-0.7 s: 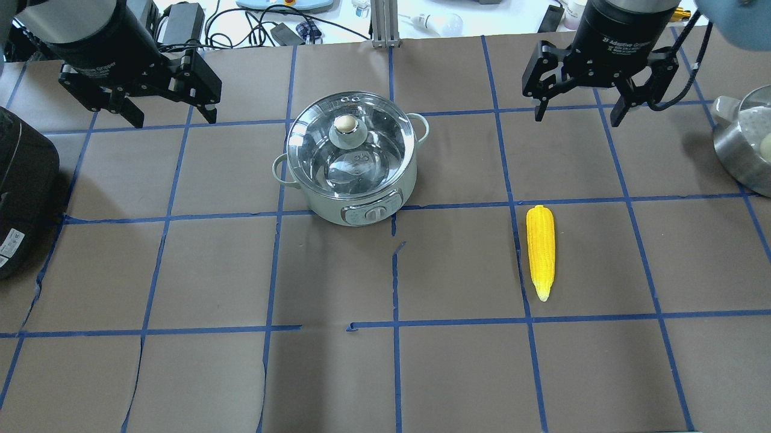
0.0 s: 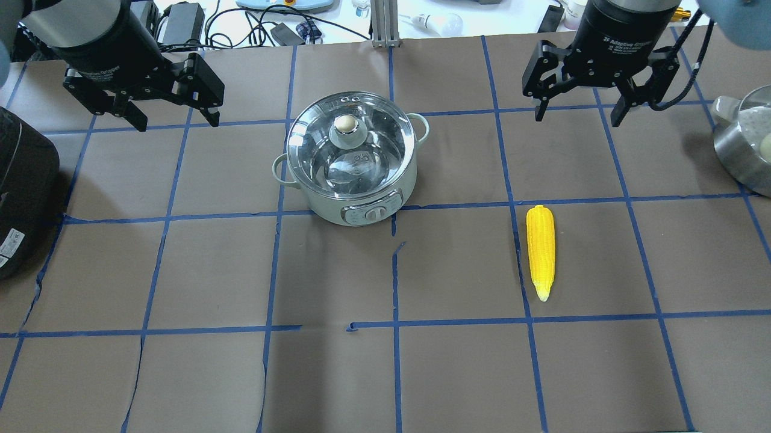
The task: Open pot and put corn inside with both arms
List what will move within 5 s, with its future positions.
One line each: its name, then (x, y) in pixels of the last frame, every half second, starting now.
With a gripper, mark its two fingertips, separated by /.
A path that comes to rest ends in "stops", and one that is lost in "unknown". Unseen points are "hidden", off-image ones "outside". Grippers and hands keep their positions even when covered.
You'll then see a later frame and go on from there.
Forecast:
glass pot lid: (351, 144) (351, 144) (351, 144) (351, 144) (351, 144) (351, 144) (351, 144) (351, 144) (351, 144) (349, 141) (328, 132)
robot's left gripper: (149, 126)/(215, 121) (150, 127)/(216, 122) (151, 128)/(217, 123) (151, 127)/(216, 122) (153, 126)/(218, 121) (210, 95)/(269, 87) (295, 104)/(344, 96) (322, 122)/(368, 115) (326, 134)/(367, 129) (330, 133)/(363, 129) (327, 119)/(353, 115)
robot's right gripper: (541, 116)/(610, 121) (540, 117)/(609, 122) (540, 118)/(609, 123) (539, 116)/(608, 122) (538, 116)/(607, 122) (540, 118)/(608, 124) (529, 148)/(592, 159) (515, 191)/(569, 202) (507, 220)/(555, 227) (531, 232)/(577, 236) (529, 240)/(574, 245)

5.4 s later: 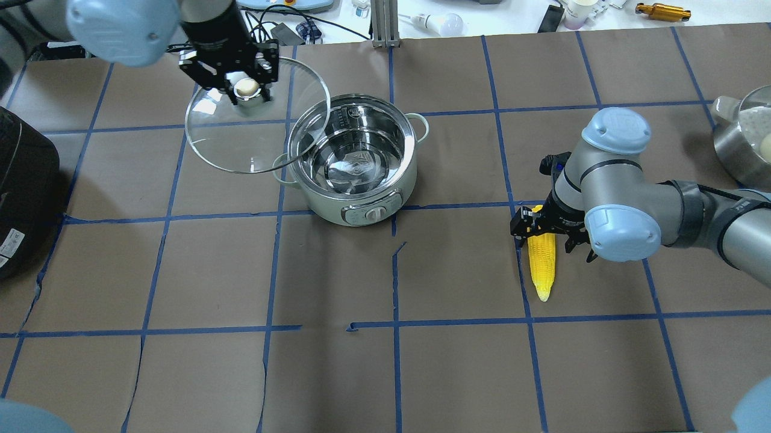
glass pot lid: (258, 115) (209, 145) (159, 175) (153, 187) (160, 193) (162, 199) (162, 204) stops
yellow corn cob: (541, 250) (532, 219) (523, 189) (466, 165) (395, 144) (359, 142) (351, 155) stops
robot's left gripper: (238, 102)/(266, 98) (137, 136)/(163, 131) (129, 173)/(152, 169) (147, 183)/(169, 180) (151, 186)/(173, 183) (144, 190)/(166, 187) (144, 195)/(166, 193) (132, 197)/(165, 194) (125, 178)/(162, 175) (142, 121)/(192, 117) (151, 116)/(214, 112)
robot's right gripper: (522, 241)/(566, 247) (534, 234)/(555, 237) (509, 165)/(533, 167) (408, 108)/(427, 109) (362, 112)/(379, 113) (352, 122)/(369, 122) (326, 121)/(371, 120) (362, 110)/(411, 105) (475, 100)/(531, 93) (523, 142)/(584, 136) (549, 137)/(614, 137)

